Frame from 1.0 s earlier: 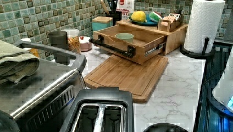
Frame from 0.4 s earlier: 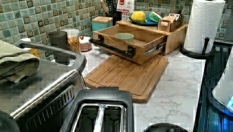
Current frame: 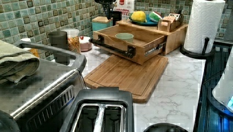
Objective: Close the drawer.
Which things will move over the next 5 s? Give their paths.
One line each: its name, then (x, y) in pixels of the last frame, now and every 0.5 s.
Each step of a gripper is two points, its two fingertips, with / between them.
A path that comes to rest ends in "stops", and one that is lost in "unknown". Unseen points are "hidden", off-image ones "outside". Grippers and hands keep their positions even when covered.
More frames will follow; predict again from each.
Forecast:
wooden drawer with black handle: (129, 43) (129, 43) (129, 43) (129, 43) (129, 43) (129, 43) (129, 43) (131, 42) (134, 40) (139, 38) (144, 36)
light green bowl: (125, 38) (125, 38) (125, 38) (125, 38) (125, 38) (125, 38) (125, 38) (126, 38) (130, 36) (134, 35) hidden
black robot gripper: (108, 19)/(110, 19) (104, 30)/(106, 29) (100, 40)/(102, 40) (99, 48)/(102, 48) (102, 55)/(105, 54) (104, 58)/(106, 57) (105, 60)/(107, 59) (109, 56)/(111, 55) (114, 53)/(116, 52) (120, 49)/(122, 49) (125, 45)/(127, 45)

